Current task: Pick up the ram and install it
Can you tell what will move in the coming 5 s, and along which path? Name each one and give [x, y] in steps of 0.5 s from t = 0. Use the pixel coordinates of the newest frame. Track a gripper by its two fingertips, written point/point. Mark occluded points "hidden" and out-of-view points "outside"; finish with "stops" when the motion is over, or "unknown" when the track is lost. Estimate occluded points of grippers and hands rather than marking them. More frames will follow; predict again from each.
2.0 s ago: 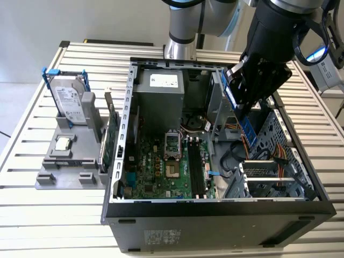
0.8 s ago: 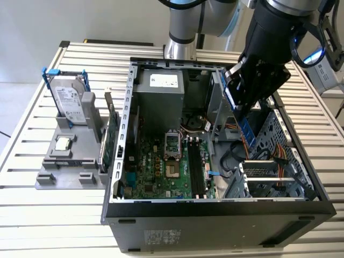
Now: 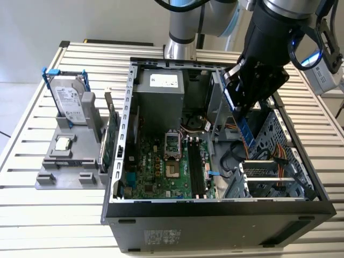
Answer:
blue RAM stick: [238, 117] [237, 117] [236, 118] [236, 119] [235, 120] [234, 121] [234, 121] [233, 122] [233, 123] stops
black robot gripper: [238, 114]/[241, 113] [237, 115]/[240, 114] [236, 116]/[240, 114] [236, 116]/[239, 115] [235, 117]/[238, 116] [234, 118]/[237, 117] [234, 119]/[237, 118] [233, 120]/[236, 119] stops

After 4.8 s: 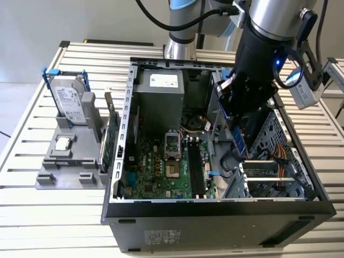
black robot gripper: [232, 122]/[235, 121] [231, 122]/[235, 121] [231, 123]/[234, 122] [231, 124]/[234, 123] [230, 124]/[234, 123] [230, 125]/[233, 124] [230, 125]/[233, 125] [229, 126]/[233, 125] stops

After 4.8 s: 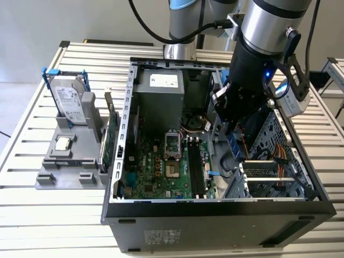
blue RAM stick: [228, 130] [228, 130] [228, 131] [228, 131] [227, 131] [227, 132] [227, 133] [226, 134] [226, 135] stops
black robot gripper: [228, 127]/[232, 127] [228, 128]/[231, 127] [228, 128]/[231, 128] [228, 129]/[231, 128] [227, 129]/[231, 129] [227, 130]/[230, 129] [227, 131]/[230, 130] [226, 132]/[229, 131] [226, 133]/[229, 133] stops

